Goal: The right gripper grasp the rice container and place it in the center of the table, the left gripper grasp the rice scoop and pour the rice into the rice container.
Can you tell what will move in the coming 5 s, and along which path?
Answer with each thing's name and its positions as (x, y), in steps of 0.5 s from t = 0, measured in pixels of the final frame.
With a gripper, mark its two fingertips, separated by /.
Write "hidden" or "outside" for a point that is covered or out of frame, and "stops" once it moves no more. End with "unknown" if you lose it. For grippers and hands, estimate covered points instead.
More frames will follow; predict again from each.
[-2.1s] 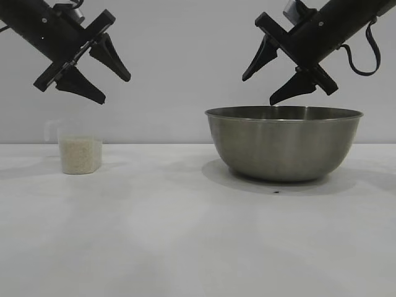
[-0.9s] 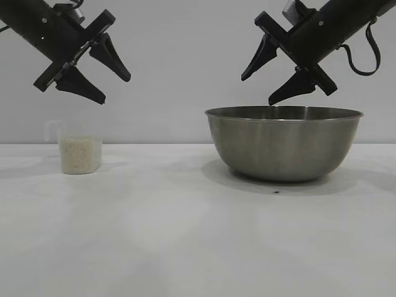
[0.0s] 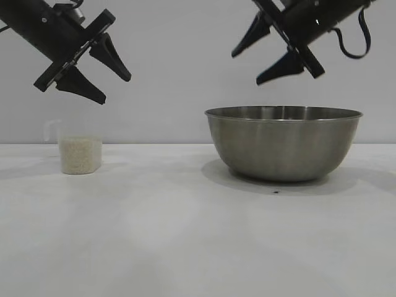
stainless steel bowl: (283, 143) (283, 143) (283, 143) (283, 143) (283, 143) (283, 143) (282, 143) (281, 143) (283, 132) (284, 111) (264, 114)
left gripper: (103, 101)/(129, 79) (102, 76)/(128, 53) (95, 48)/(121, 25) (94, 33)/(120, 8) stops
right gripper: (233, 56)/(258, 82) (242, 34)/(270, 60) (289, 36)/(322, 55) (326, 48)/(362, 63) (334, 76)/(370, 91) (333, 111)/(370, 124) (334, 127)/(361, 136) (338, 133)/(350, 137) (343, 123)/(351, 126) (346, 101)/(354, 104) (328, 103)/(336, 106)

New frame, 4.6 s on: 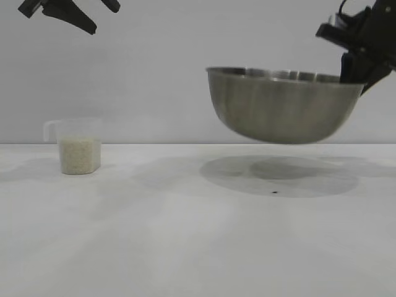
stainless steel bowl: (285, 105) (255, 118) (226, 130) (209, 143) (208, 155) (204, 157) stops
right gripper: (346, 95)/(355, 98) (321, 106)/(329, 109) (296, 118)/(303, 121) (281, 131)/(288, 134) (278, 146)/(286, 148) (272, 142)/(287, 143) (258, 126)/(290, 137) (254, 109)/(299, 125) (283, 90)/(327, 102) (330, 83)/(374, 89) (365, 83)/(393, 85)

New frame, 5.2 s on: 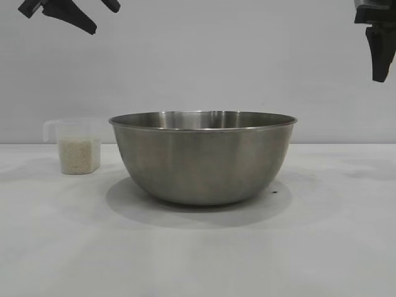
right gripper: (379, 81)/(395, 83) (386, 30)/(395, 31) outside outside outside outside outside outside outside outside outside

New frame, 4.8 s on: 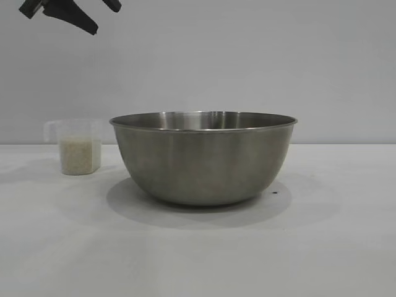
left gripper: (96, 32)/(119, 9) (95, 32)/(119, 10) (95, 32)/(118, 10) (91, 35)/(115, 15) (85, 39)/(106, 24) (60, 12)/(80, 2) (30, 12)/(52, 5) (4, 12)/(29, 7) (2, 9)/(28, 6) (0, 26)/(15, 23) (0, 39)/(12, 34)

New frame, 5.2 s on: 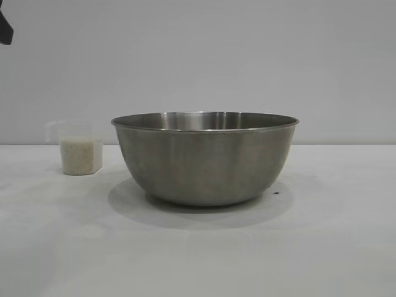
clear plastic rice scoop: (79, 147) (79, 147) (79, 147) (79, 147) (79, 147) (79, 147) (79, 147) (79, 147) (79, 147) (72, 147) (66, 145)
left gripper: (0, 45)/(11, 40) (24, 39)/(41, 62) (29, 82)/(40, 101) (26, 118)/(32, 135) (32, 123)/(35, 138) (42, 129)/(43, 144) (48, 131)/(50, 144) (54, 127)/(55, 138) (61, 131)/(63, 134) (64, 129)/(66, 131) (64, 126)/(66, 128)

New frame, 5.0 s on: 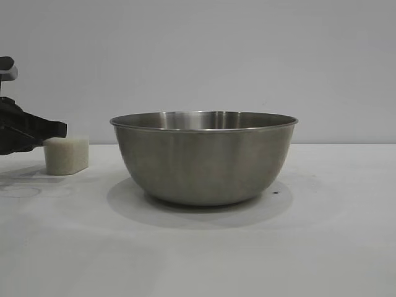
clear plastic rice scoop: (66, 147) (67, 116) (74, 82) (121, 69) (159, 72) (171, 67) (175, 58) (178, 59) (180, 72) (181, 72) (185, 67)
left gripper: (64, 129)/(66, 131) (65, 94)/(68, 96) (71, 56)/(73, 58) (113, 41)/(115, 43) (152, 43)/(155, 46) (167, 33)/(170, 36) (174, 18)/(177, 20) (179, 18)/(184, 18) (187, 37)/(194, 35) (191, 38)/(202, 36) (196, 33)/(207, 31)

